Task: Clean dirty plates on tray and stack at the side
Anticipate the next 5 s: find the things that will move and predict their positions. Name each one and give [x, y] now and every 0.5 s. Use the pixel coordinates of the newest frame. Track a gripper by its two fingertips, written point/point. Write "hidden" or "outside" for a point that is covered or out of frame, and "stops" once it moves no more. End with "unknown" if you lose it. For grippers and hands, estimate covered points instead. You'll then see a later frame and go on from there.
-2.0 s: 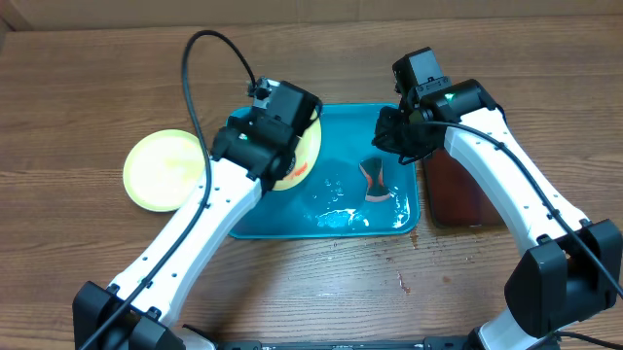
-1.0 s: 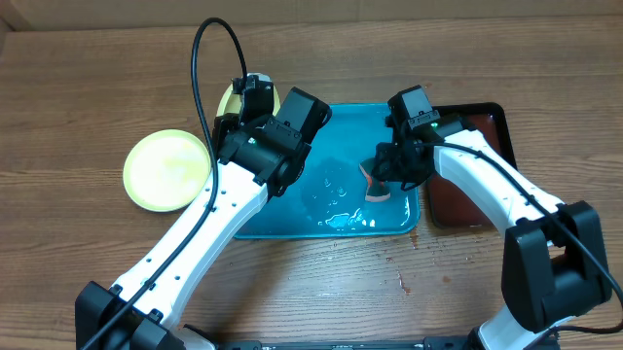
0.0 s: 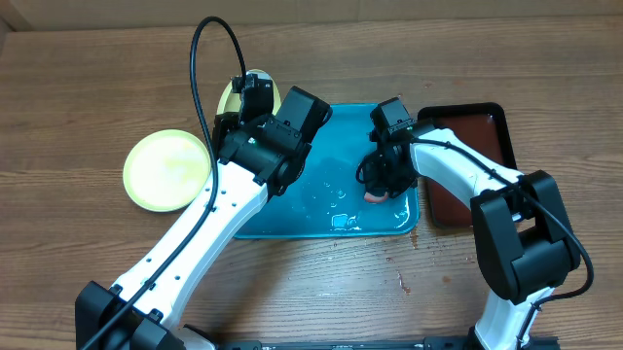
yellow plate: [248, 111] [250, 88] [253, 100] [256, 121] [259, 142] [216, 146] [170, 148] [162, 158] [166, 163] stops
green and red sponge: [375, 182] [375, 182] [375, 179] [375, 175] [376, 172] [429, 164] [482, 157] [480, 161] [478, 166] stops
robot's left gripper: [217, 121]/[217, 121] [221, 100]/[221, 100] [233, 91]/[233, 91] [240, 96]/[241, 96] [222, 137]/[222, 137] [173, 156]/[173, 156] [127, 168]/[127, 168] [123, 180]/[123, 180] [125, 201]/[143, 187] [101, 189]/[134, 164] [106, 165]/[152, 136]
robot's right gripper: [375, 187]/[375, 187] [375, 187]/[375, 187] [375, 187]/[375, 187] [375, 187]/[375, 187] [377, 183]/[377, 183] [438, 161]/[438, 161] [494, 153]/[494, 153] [484, 164]/[484, 164] [478, 162]/[489, 166] [467, 161]/[491, 171] [484, 116]/[536, 137]

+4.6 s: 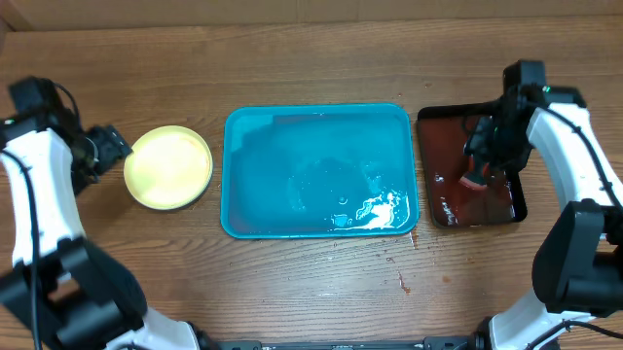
robot's left gripper: [89, 179]/[124, 152] [117, 165]/[166, 137] [136, 163]/[187, 139] [136, 163]/[187, 139] [136, 163]/[187, 139] [136, 163]/[187, 139] [136, 163]/[187, 139] [136, 163]/[187, 139] [136, 163]/[187, 139] [120, 141]/[174, 119] [144, 178]/[205, 180]
robot's right gripper: [468, 152]/[496, 163] [492, 118]/[546, 140] [505, 174]/[567, 194] [495, 169]/[554, 190] [493, 117]/[558, 120] [464, 176]/[520, 172] [450, 197]/[501, 192] [445, 200]/[495, 194] stops

